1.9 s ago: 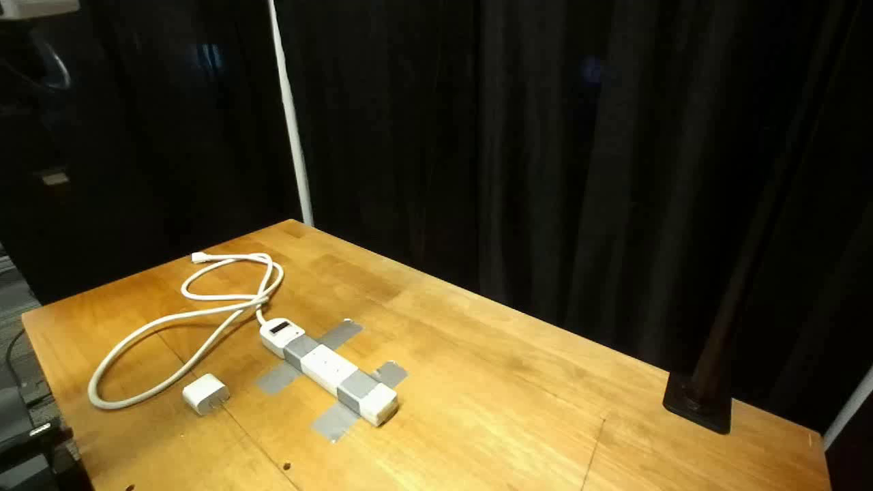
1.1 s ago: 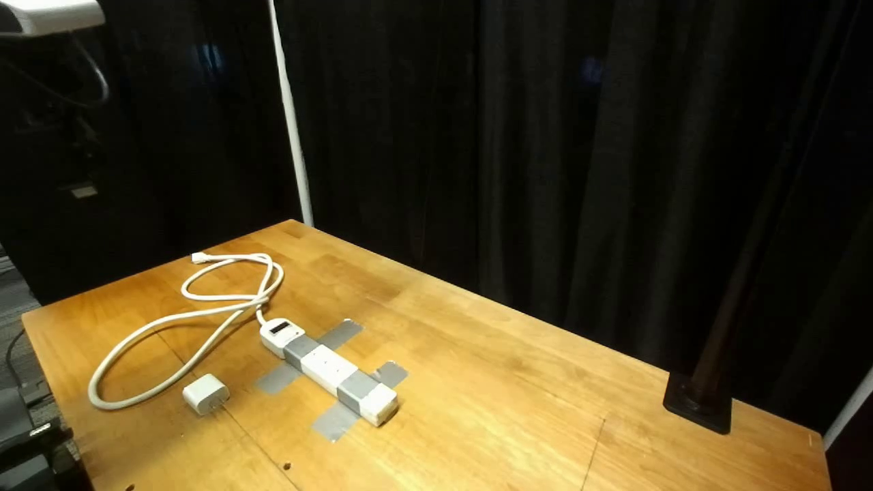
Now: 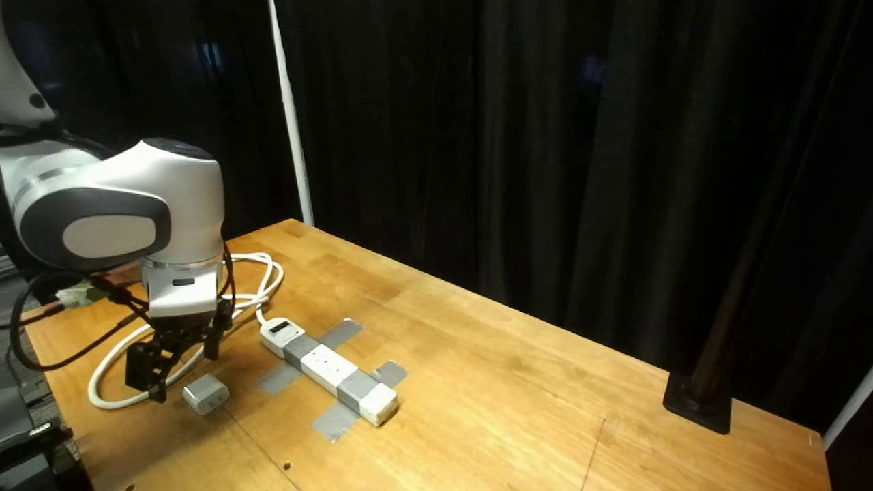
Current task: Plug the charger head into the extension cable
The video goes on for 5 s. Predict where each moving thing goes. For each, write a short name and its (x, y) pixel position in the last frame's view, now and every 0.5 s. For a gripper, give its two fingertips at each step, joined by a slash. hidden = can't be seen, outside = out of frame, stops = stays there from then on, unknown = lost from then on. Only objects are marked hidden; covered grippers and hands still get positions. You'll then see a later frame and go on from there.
white charger head: (206, 394) (206, 394) (206, 394) (209, 393) (213, 388) (215, 381) (214, 377) (222, 356) (248, 289) (262, 259) hidden
gripper: (158, 399)/(206, 360) (182, 392)/(231, 355) (175, 397)/(227, 359) (183, 407)/(235, 367) (204, 403)/(240, 374) (190, 393)/(226, 366) (192, 388)/(219, 369) (204, 371)/(230, 351) (228, 282)/(253, 263) (239, 279)/(266, 257) (220, 304)/(243, 279)

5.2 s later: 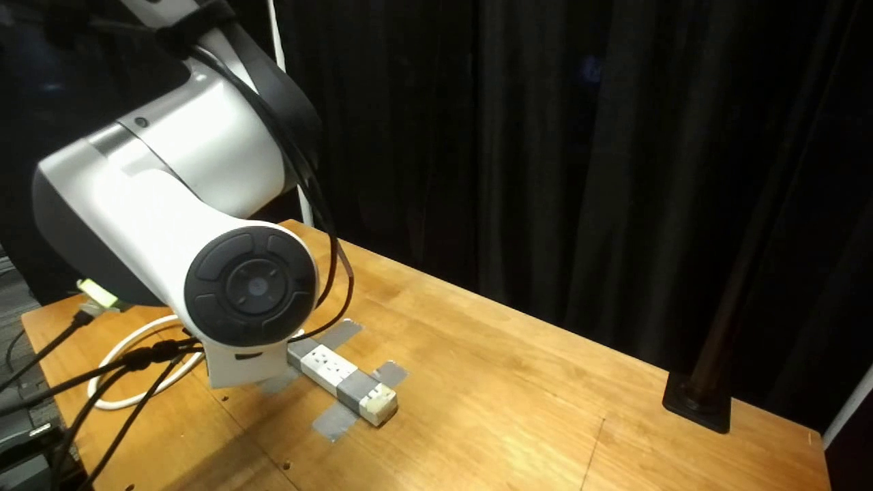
white charger head: hidden hidden (270, 314) (285, 324) (306, 335) (315, 332) (318, 336) (321, 340) stops
gripper: (220, 304)/(244, 279) (222, 296)/(251, 277) (225, 272)/(257, 260) (250, 302)/(279, 290) (287, 314)/(314, 301) (300, 334)/(327, 319) (298, 344)/(324, 329) (301, 351)/(326, 335) (303, 354)/(329, 338) (297, 358)/(324, 341) (307, 355)/(332, 338)

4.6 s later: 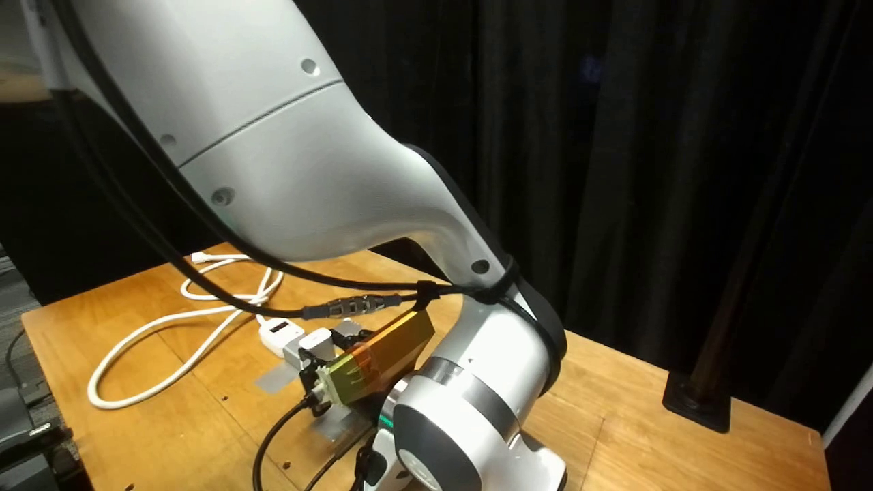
gripper: (298, 357)/(324, 341) (309, 354)/(334, 337) (309, 354)/(333, 337) (308, 357)/(333, 340) (308, 357)/(333, 340) (300, 368)/(348, 335) (313, 354)/(361, 316) (315, 311)/(359, 272) (309, 284)/(345, 245) (304, 299)/(341, 265) (288, 302)/(328, 271)

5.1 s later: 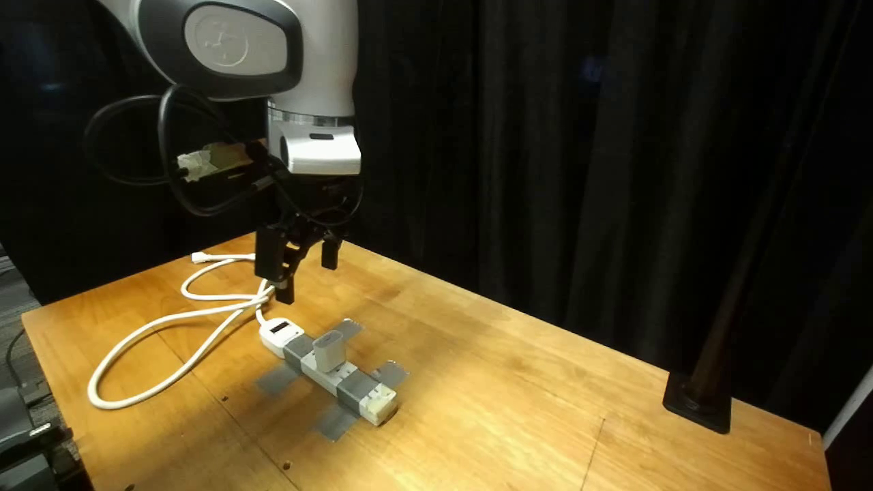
gripper: (288, 302)/(328, 271) (315, 320)/(345, 304) (333, 322)/(336, 320) (331, 330)/(334, 328) (333, 330)/(337, 327) (329, 334)/(333, 331) (325, 344)/(329, 341) (326, 344)/(330, 342) (325, 347)/(330, 345) (320, 355)/(338, 344) (316, 326)/(362, 295)

